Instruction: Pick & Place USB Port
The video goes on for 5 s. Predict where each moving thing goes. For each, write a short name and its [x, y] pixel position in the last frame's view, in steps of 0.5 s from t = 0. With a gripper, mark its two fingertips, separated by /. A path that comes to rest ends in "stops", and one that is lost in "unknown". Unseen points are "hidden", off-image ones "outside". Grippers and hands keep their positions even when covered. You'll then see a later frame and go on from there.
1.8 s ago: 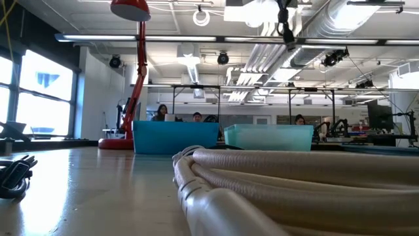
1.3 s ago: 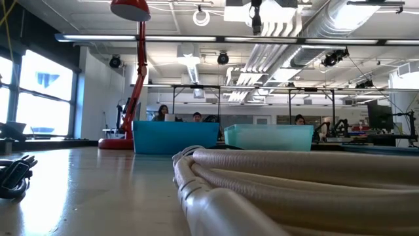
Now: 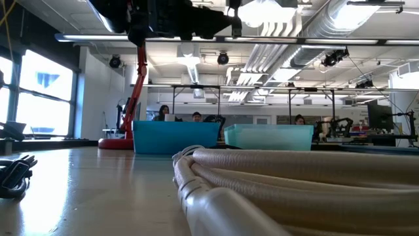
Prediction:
black USB cable with looped end: [236, 9] [226, 18] [225, 27] [214, 42] [189, 71] [181, 97] [189, 99] hidden hidden hidden hidden
robot's left gripper: [232, 20]/[222, 17] [236, 11]/[226, 8] [232, 30]/[231, 30] [230, 41]/[230, 41] [179, 79]/[179, 80] [177, 106]/[177, 106] [187, 106]/[185, 107] [183, 102]/[179, 109] [157, 66]/[145, 69] [115, 37]/[86, 31] [95, 34]/[51, 29]
robot's right gripper: outside outside outside outside [257, 14]/[257, 14] [265, 27]/[263, 28] [269, 31]/[266, 33] [270, 32]/[267, 34] [272, 39]/[270, 39] [273, 39]/[270, 39] [272, 29]/[267, 35]

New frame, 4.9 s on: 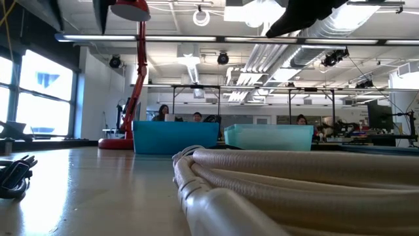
bundled black cable: [12, 177] [12, 177] [12, 177] [12, 177] [18, 175] [78, 135] [170, 72] [191, 66] [194, 99] [192, 123] hidden
robot's left gripper: [105, 33]/[68, 29] [75, 84]/[23, 83] [64, 115]/[3, 114] [55, 142]/outside [44, 167]/[4, 170] [65, 154]/[64, 154] [184, 30]/[184, 30] [188, 50]/[188, 50] [178, 114]/[178, 114] [181, 125]/[180, 126] [182, 123]/[179, 126]
robot's right gripper: [272, 31]/[268, 36] [268, 12]/[262, 24] outside/[266, 17] outside/[272, 6] outside outside outside/[274, 2] outside/[292, 3] [306, 23]/[309, 23] stops

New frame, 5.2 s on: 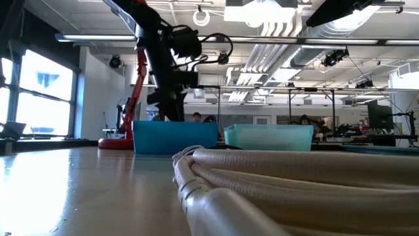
coiled beige cable: hidden hidden hidden hidden hidden hidden hidden hidden [85, 118] [130, 81] [175, 44]
robot's left gripper: [182, 121]/[178, 125] [160, 62]/[146, 59] [87, 39]/[60, 29] outside outside outside outside [15, 150]/[14, 150] [159, 71]/[159, 71] outside outside
robot's right gripper: [308, 25]/[312, 25] [310, 28]/[314, 27] [310, 28]/[314, 28] [309, 25]/[311, 27] [310, 25]/[311, 28] [312, 26]/[312, 31] [313, 26]/[312, 31] [315, 27]/[313, 33] [315, 24]/[312, 31] [299, 14]/[294, 16] [279, 5]/[270, 12]

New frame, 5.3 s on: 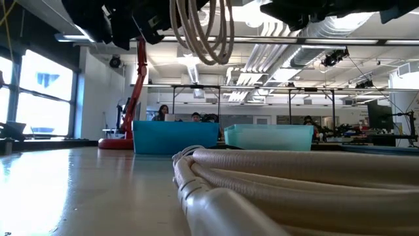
coiled beige cable: [202, 22] [224, 25] [229, 29] [232, 39] [246, 41] [268, 43] [279, 48] [273, 58] [268, 98] [271, 113] [274, 128]
robot's left gripper: outside outside outside [245, 1]/[243, 3] [247, 10]/[244, 13] [239, 46]/[236, 49] [204, 69]/[196, 70] [195, 79]/[186, 80] [190, 85]/[181, 87] [186, 90]/[177, 91] [185, 89]/[175, 89]
robot's right gripper: outside/[261, 9] [249, 14]/[242, 22] [242, 34]/[237, 39] [239, 47]/[239, 48] [250, 51]/[250, 51] [278, 42]/[278, 42] [295, 45]/[296, 44] [289, 60]/[290, 60] [282, 94]/[283, 94] [284, 111]/[286, 110] [277, 101]/[281, 99]

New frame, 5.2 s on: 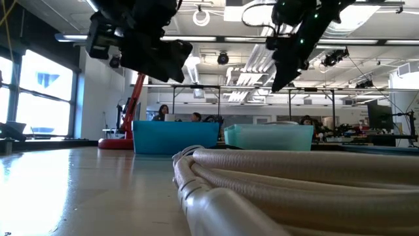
black USB cable with looped end: [241, 153] [241, 153] [241, 153] [241, 153] [241, 153] [241, 153] [242, 128] [228, 54] [221, 37] [216, 36] [216, 39]
robot's left gripper: [182, 79]/[169, 78] [186, 83]/[175, 85] [192, 79]/[184, 81] [172, 45]/[165, 45] [165, 22]/[156, 23] [166, 19]/[158, 19] [175, 36]/[168, 39] [200, 52]/[194, 56] [211, 35]/[205, 38] [223, 2]/[218, 3] [220, 7]/[217, 8]
robot's right gripper: [274, 91]/[277, 90] [290, 76]/[280, 83] [275, 103]/[264, 110] [273, 133]/[261, 139] [264, 144]/[254, 148] [264, 159]/[254, 164] [253, 131]/[251, 131] [237, 60]/[236, 61] [224, 45]/[223, 45] [219, 44]/[218, 44] [219, 45]/[218, 45]

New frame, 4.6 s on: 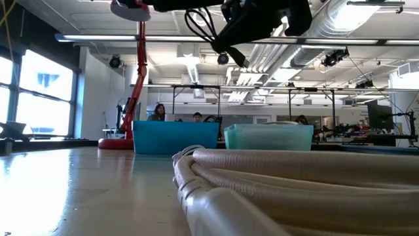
black USB cable with looped end: [215, 37] [216, 40] [217, 43] [217, 40] [215, 48] [194, 77] [169, 111] [166, 120] hidden hidden hidden
robot's left gripper: outside [220, 11]/[217, 12] [215, 29]/[209, 33] [209, 40]/[208, 42] [206, 46]/[206, 46] [171, 72]/[171, 72] [167, 107]/[167, 108] [169, 104]/[165, 110] [165, 78]/[160, 86] [185, 56]/[167, 46] [229, 107]/[216, 91]
robot's right gripper: [218, 44]/[217, 44] [219, 45]/[218, 45] [221, 48]/[220, 48] [221, 48]/[220, 47] [220, 44]/[216, 44] [238, 24]/[238, 24] [251, 38]/[251, 39] [256, 43]/[255, 44] [279, 72]/[275, 75] [281, 79]/[278, 81] [298, 60]/[299, 62]

